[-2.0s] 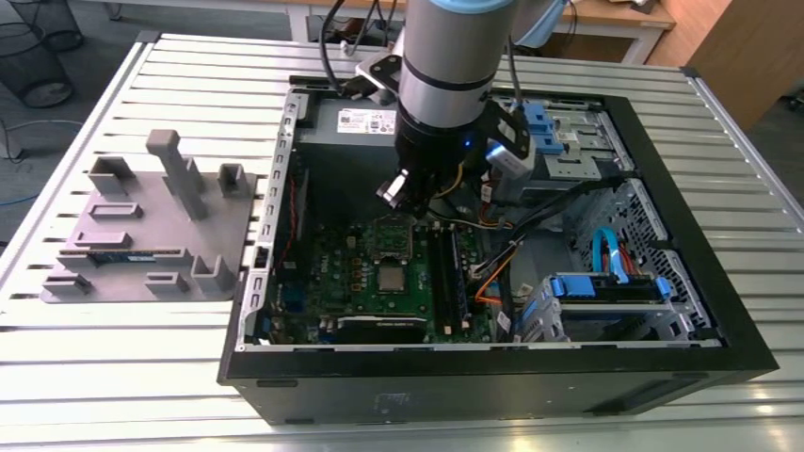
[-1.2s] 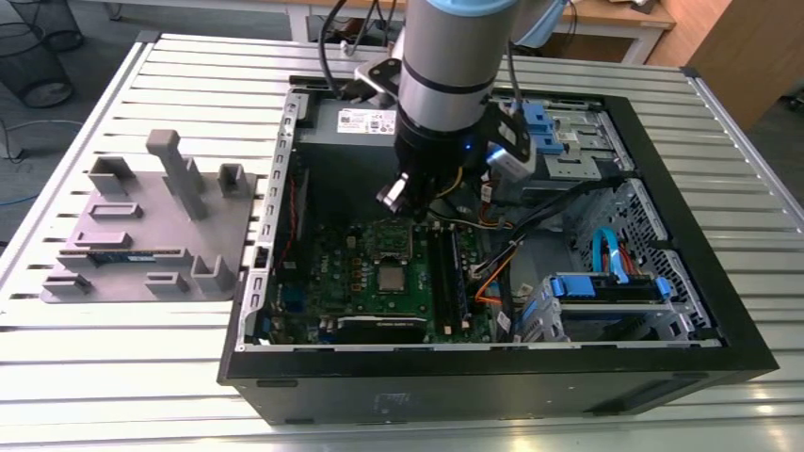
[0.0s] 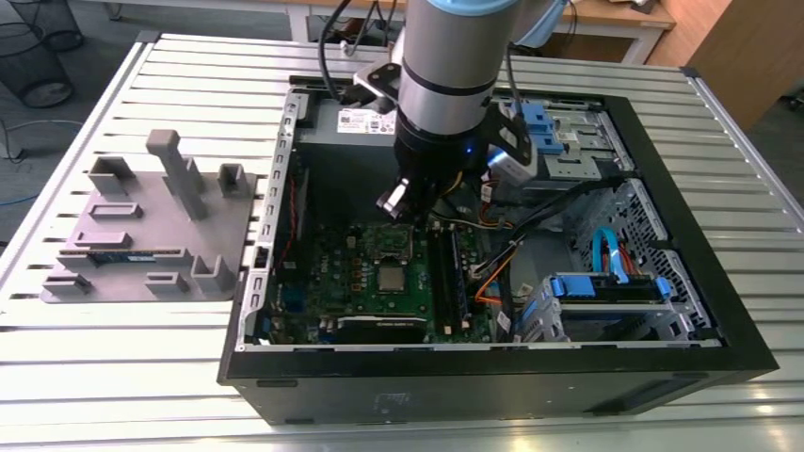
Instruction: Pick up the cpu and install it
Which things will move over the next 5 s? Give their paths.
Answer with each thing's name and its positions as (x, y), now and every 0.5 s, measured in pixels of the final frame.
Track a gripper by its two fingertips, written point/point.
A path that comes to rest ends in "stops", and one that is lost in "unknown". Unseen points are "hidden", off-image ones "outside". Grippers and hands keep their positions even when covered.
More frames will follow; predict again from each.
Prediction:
metal CPU socket cover: (392, 244) (392, 244) (392, 245) (392, 247) (392, 252) (391, 263) (391, 273) (391, 280) stops

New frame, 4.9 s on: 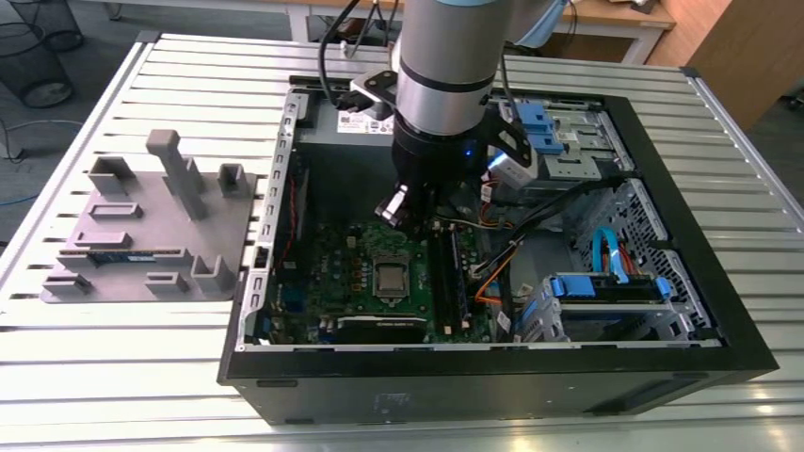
gripper: (420, 240)/(420, 241) (420, 241)/(420, 241) (415, 241)/(415, 241) (411, 244)/(410, 244) (406, 246)/(406, 246) stops

